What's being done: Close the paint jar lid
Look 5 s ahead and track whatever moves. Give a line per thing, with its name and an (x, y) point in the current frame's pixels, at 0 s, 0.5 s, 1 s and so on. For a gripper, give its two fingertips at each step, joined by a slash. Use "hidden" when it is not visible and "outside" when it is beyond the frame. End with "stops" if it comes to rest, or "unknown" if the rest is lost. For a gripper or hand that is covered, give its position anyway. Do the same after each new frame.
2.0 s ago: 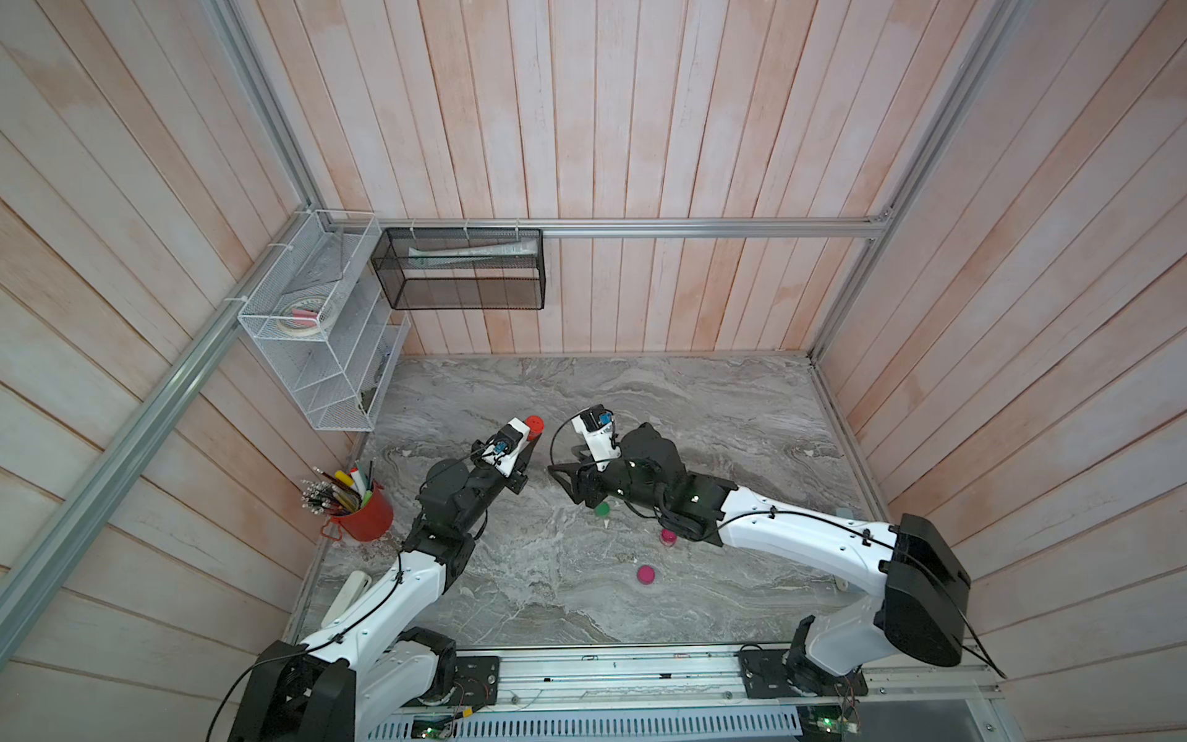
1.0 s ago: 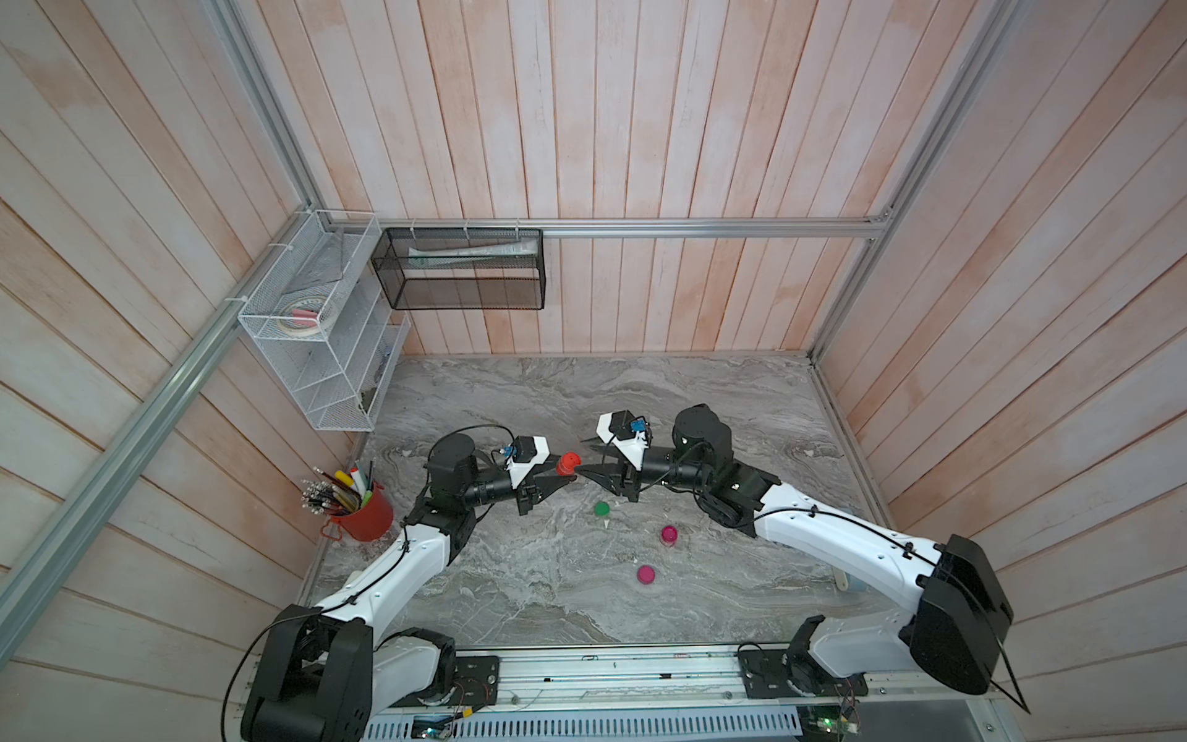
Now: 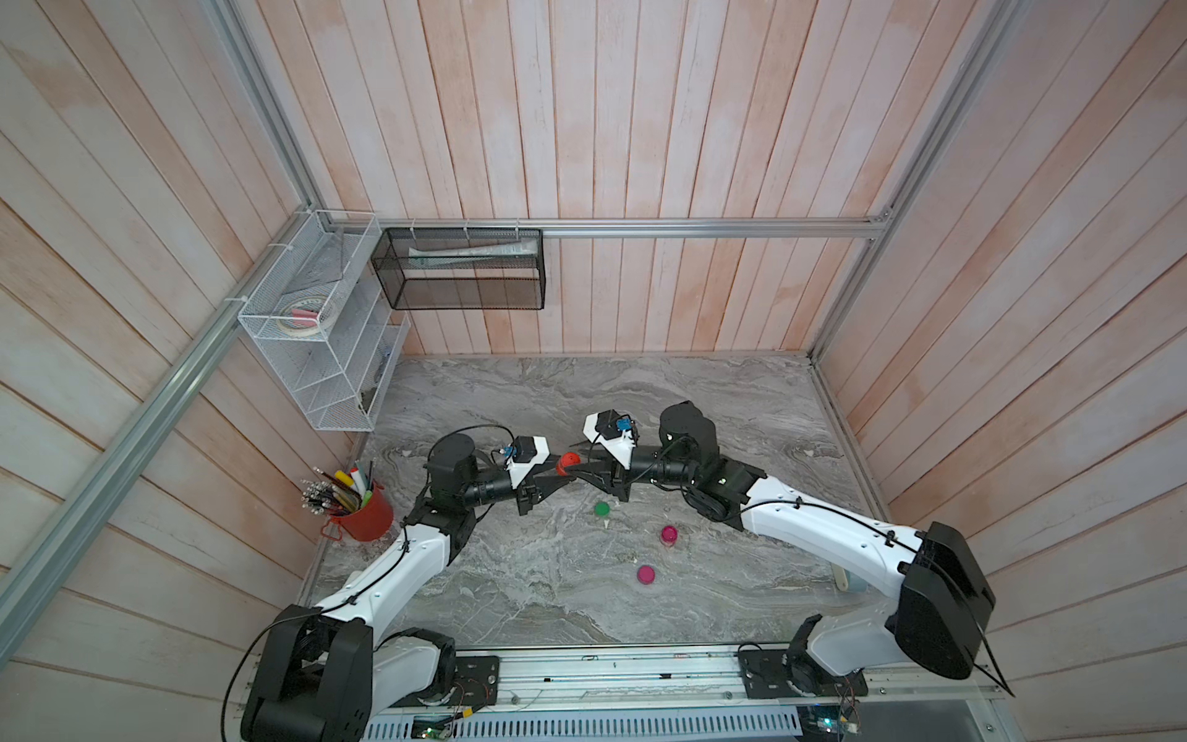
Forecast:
red paint jar: (569, 462) (568, 460) (555, 448) (540, 432) (545, 436) (557, 450) (573, 466) (575, 469) (575, 469) (571, 465) (562, 453)
robot's left gripper: (570, 461)/(575, 476) (569, 460)/(574, 475) (557, 447)/(565, 461) (533, 431)/(545, 443) (536, 431)/(548, 442) (556, 444)/(565, 458) (575, 462)/(580, 477) (578, 465)/(582, 481) (578, 465)/(582, 481) (577, 465)/(582, 481) (564, 451)/(571, 465)
robot's right gripper: (565, 468)/(570, 451) (564, 468)/(568, 451) (552, 454)/(560, 439) (533, 435)/(544, 425) (547, 451)/(567, 435) (593, 457)/(610, 435) (592, 454)/(601, 430) (581, 471)/(586, 447) (572, 478)/(576, 455) (569, 475)/(573, 457) (558, 460)/(565, 444)

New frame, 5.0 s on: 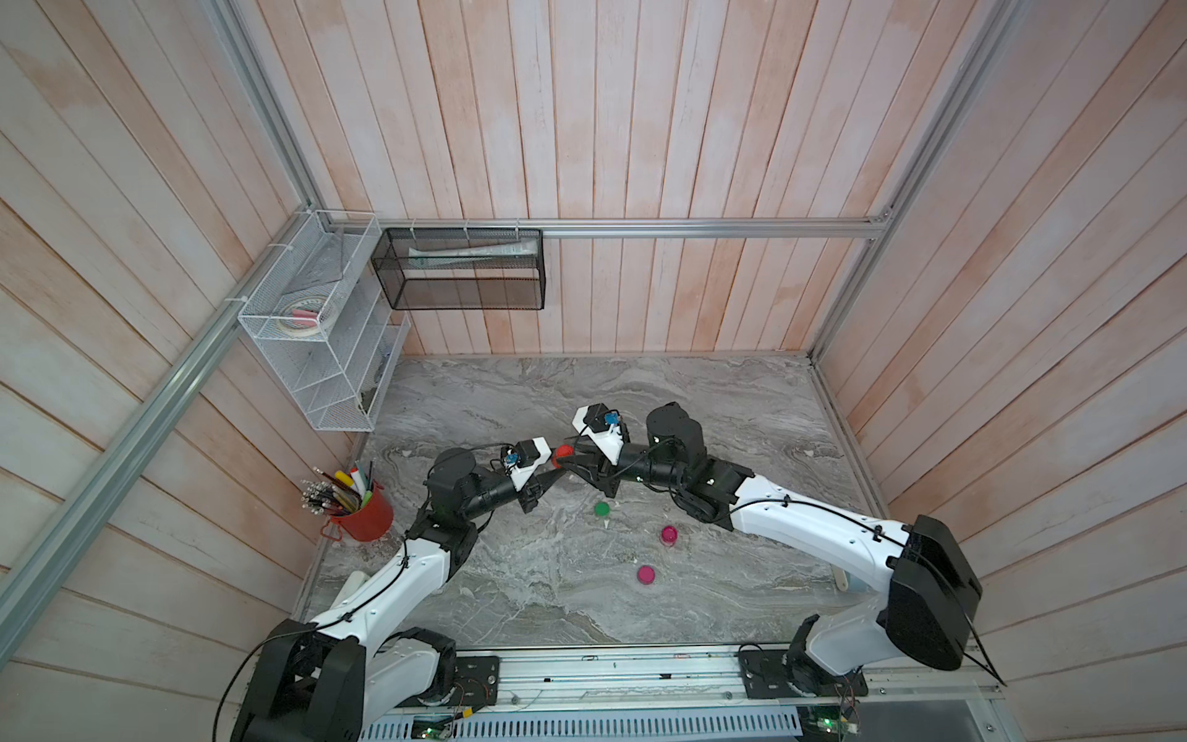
red paint jar: (562, 453) (540, 434) (534, 432) (555, 438) (579, 471) stops
robot's left gripper: (564, 451)/(571, 465) (529, 433)/(541, 443) (524, 428)/(537, 438) (549, 432)/(559, 444) (582, 466)/(586, 482) stops
robot's right gripper: (558, 460)/(565, 444) (531, 437)/(541, 428) (537, 447)/(554, 436) (579, 461)/(594, 446) (589, 472)/(597, 451) (580, 475)/(586, 455) stops

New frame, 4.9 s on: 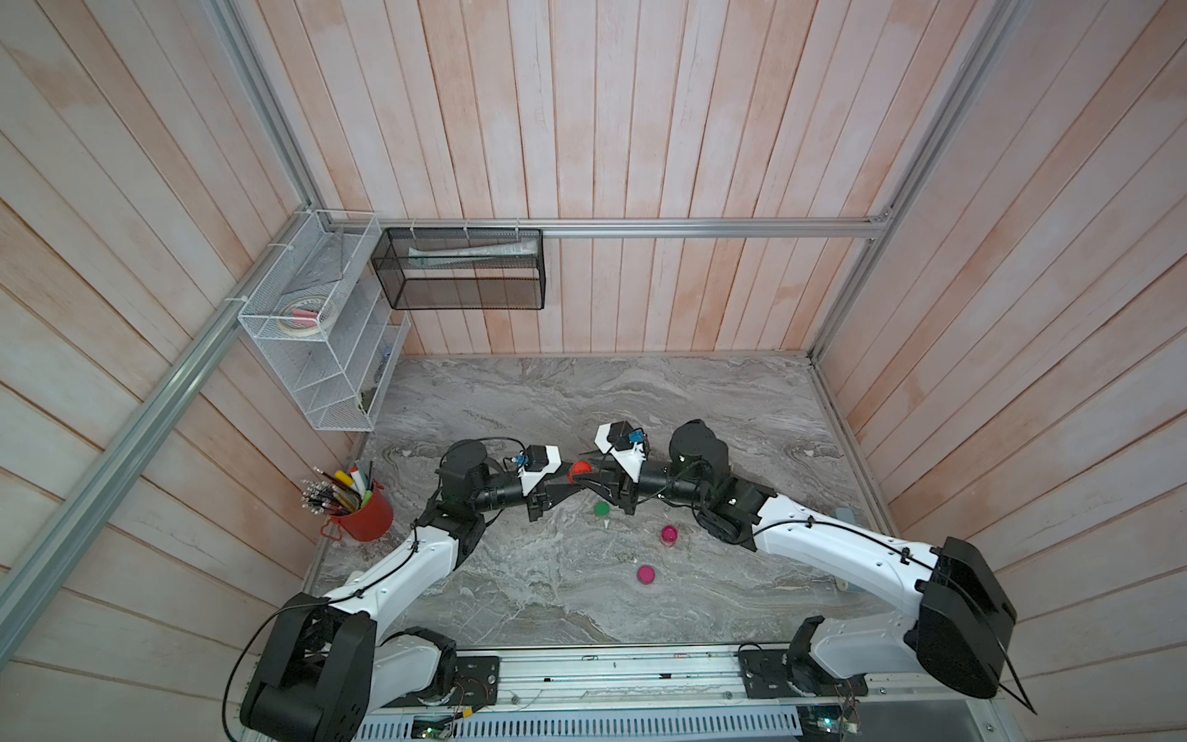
red paint jar: (581, 469) (569, 451) (542, 427) (534, 425) (564, 451) (572, 464) (575, 469) (575, 468) (567, 459) (547, 439) (534, 430)
robot's left gripper: (582, 468)/(586, 484) (572, 453)/(578, 467) (531, 427)/(544, 437) (523, 422)/(536, 431) (564, 446)/(571, 460) (580, 469)/(582, 484) (581, 469)/(584, 484) (581, 468)/(583, 483) (576, 456)/(580, 472) (541, 436)/(552, 448) (522, 424)/(535, 433)
robot's right gripper: (574, 476)/(580, 459) (565, 459)/(573, 445) (533, 428)/(544, 420) (548, 444)/(566, 433) (596, 461)/(610, 443) (583, 477)/(590, 456) (575, 475)/(580, 455) (574, 476)/(578, 459) (570, 466)/(575, 450) (543, 446)/(552, 434) (530, 432)/(544, 421)

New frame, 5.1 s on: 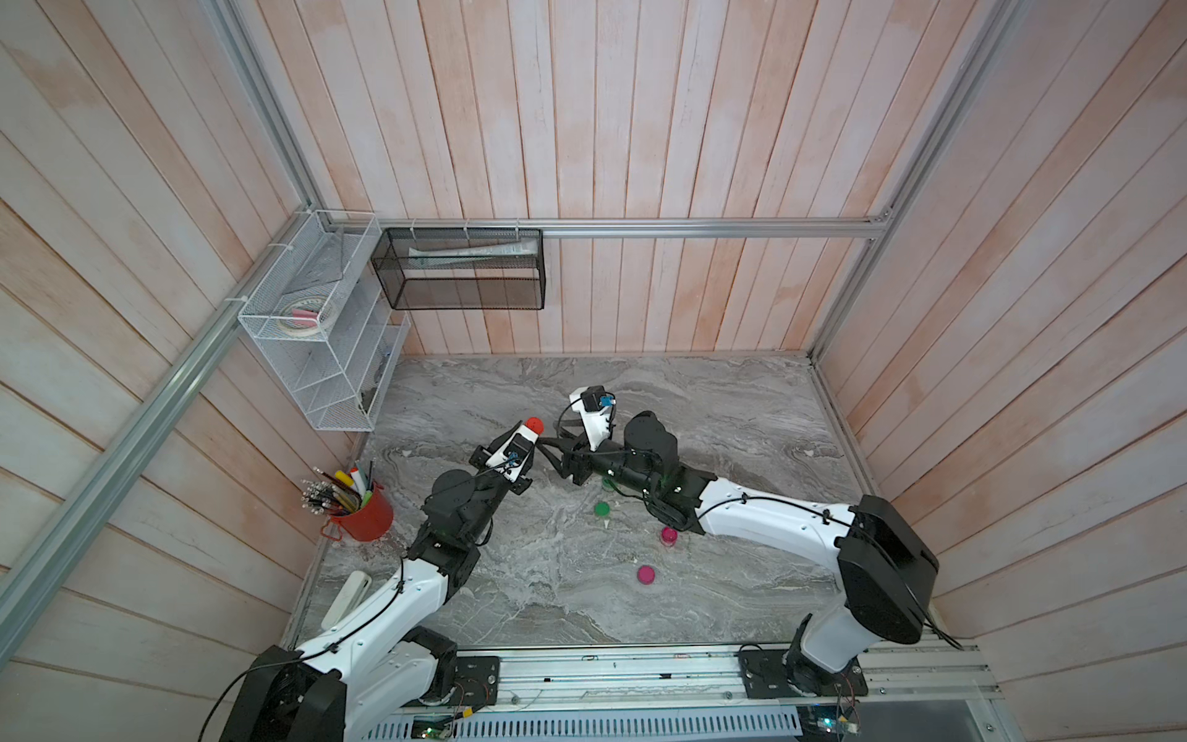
red paint jar: (532, 429) (555, 436) (575, 467) (575, 467) (575, 467) (560, 447) (543, 434) (543, 434) (577, 422) (629, 397) hidden
robot's left gripper: (522, 423)/(535, 433) (549, 430)/(560, 443) (578, 461)/(583, 477) (579, 463)/(583, 479) (578, 463)/(583, 478) (559, 444)/(569, 457) (535, 435)/(547, 446) (532, 432)/(547, 444) (522, 417)/(564, 451) (515, 407)/(561, 435) (525, 407)/(569, 432)
robot's right gripper: (535, 440)/(553, 425) (591, 454)/(608, 431) (582, 468)/(591, 444) (571, 473)/(577, 451) (570, 474)/(575, 457) (553, 454)/(561, 439) (534, 439)/(545, 430) (534, 435)/(545, 426) (566, 412)/(578, 406) (638, 388)/(652, 384) (671, 419)/(684, 417)

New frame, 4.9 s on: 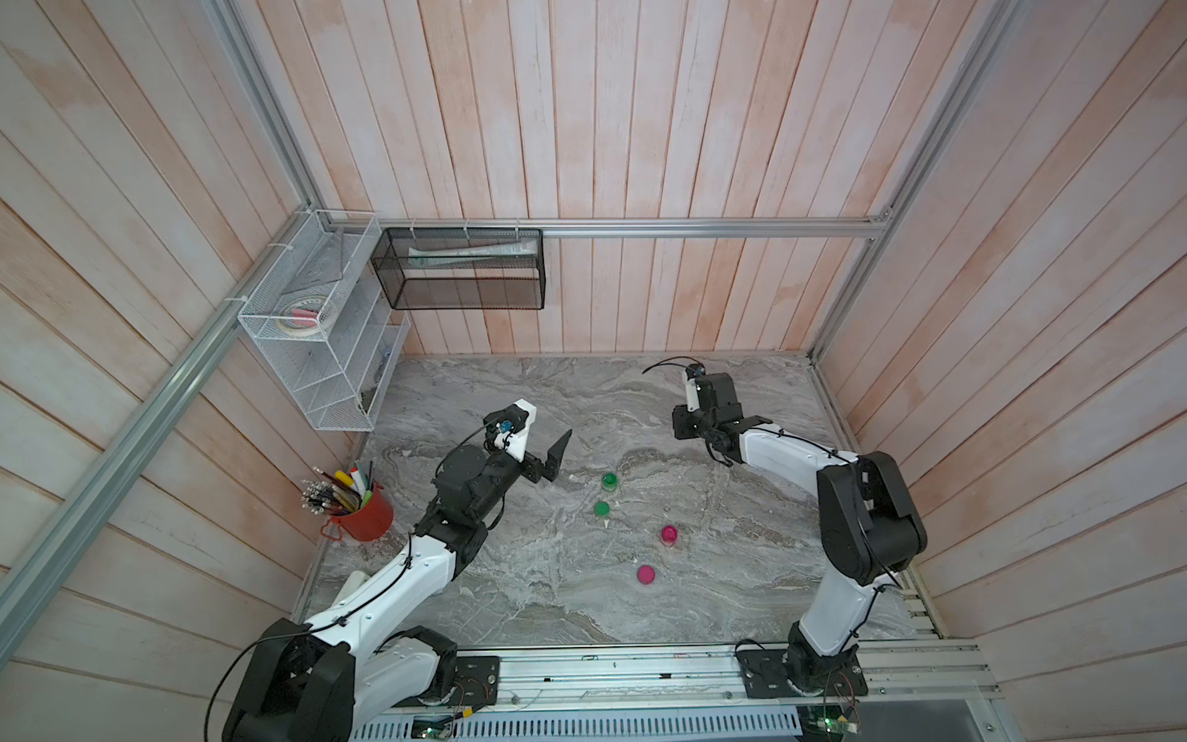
robot's left gripper: (526, 405)/(569, 432) (516, 408)/(561, 425) (521, 410)/(565, 430) (530, 411)/(572, 438) (522, 403)/(567, 423) (513, 402)/(559, 421) (513, 402)/(560, 422) (501, 394)/(549, 401) (503, 423)/(549, 438) (501, 420)/(543, 438) (491, 422)/(535, 439)
robot's right gripper: (674, 415)/(687, 414) (643, 414)/(655, 411) (618, 425)/(630, 421) (612, 428)/(624, 424) (609, 430)/(629, 422) (622, 389)/(659, 377) (653, 423)/(692, 416) (701, 415)/(742, 416) (636, 465)/(676, 456) (605, 468)/(634, 458) (600, 481)/(623, 472)

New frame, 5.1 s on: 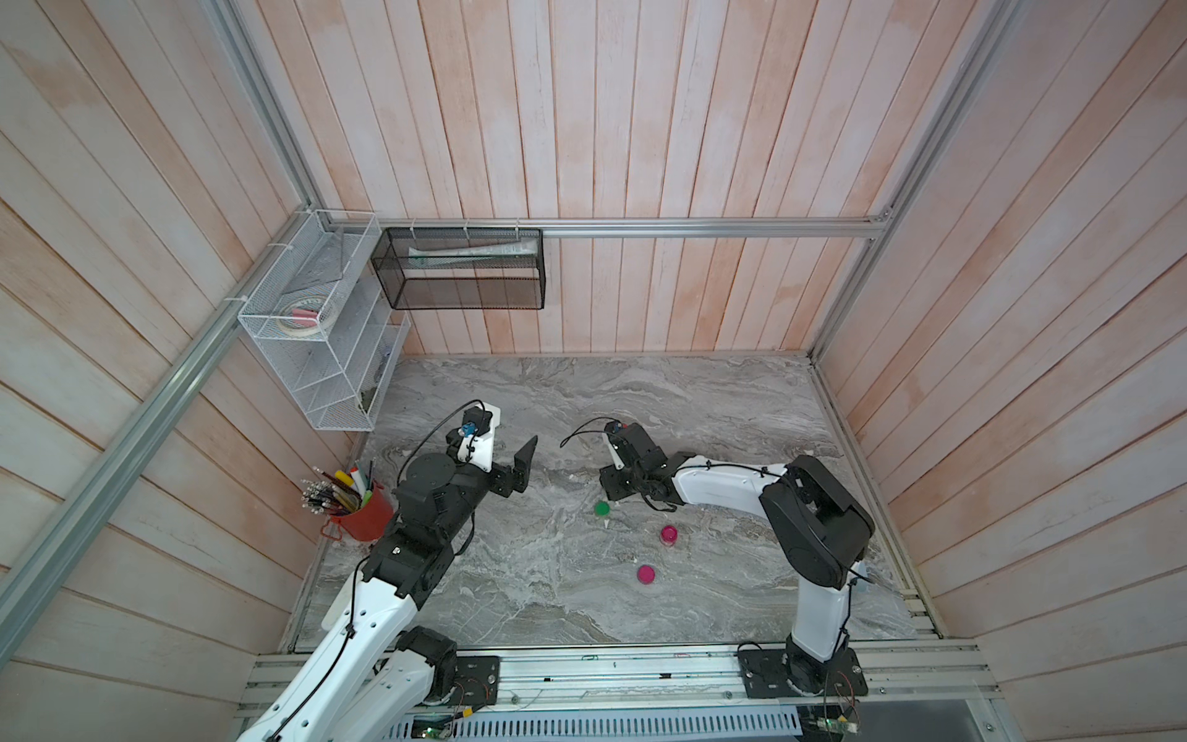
green paint jar: hidden hidden hidden hidden (586, 421) (567, 424) (556, 431) (552, 435) (551, 436) stops
robot's left gripper: (491, 422)/(535, 440) (490, 421)/(535, 439) (488, 421)/(533, 439) (520, 421)/(554, 449) (533, 420)/(562, 448) (537, 422)/(563, 447) (536, 421)/(561, 444) (539, 425)/(557, 441) (544, 427)/(557, 440) stops
robot's right gripper: (601, 481)/(622, 473) (604, 476)/(616, 472) (612, 469)/(621, 466) (605, 420)/(615, 416) (575, 418)/(585, 411) (553, 424)/(562, 416) (544, 424)/(553, 416) (540, 431)/(548, 422) (539, 430)/(548, 421) (571, 417)/(596, 399) (626, 467)/(646, 457)

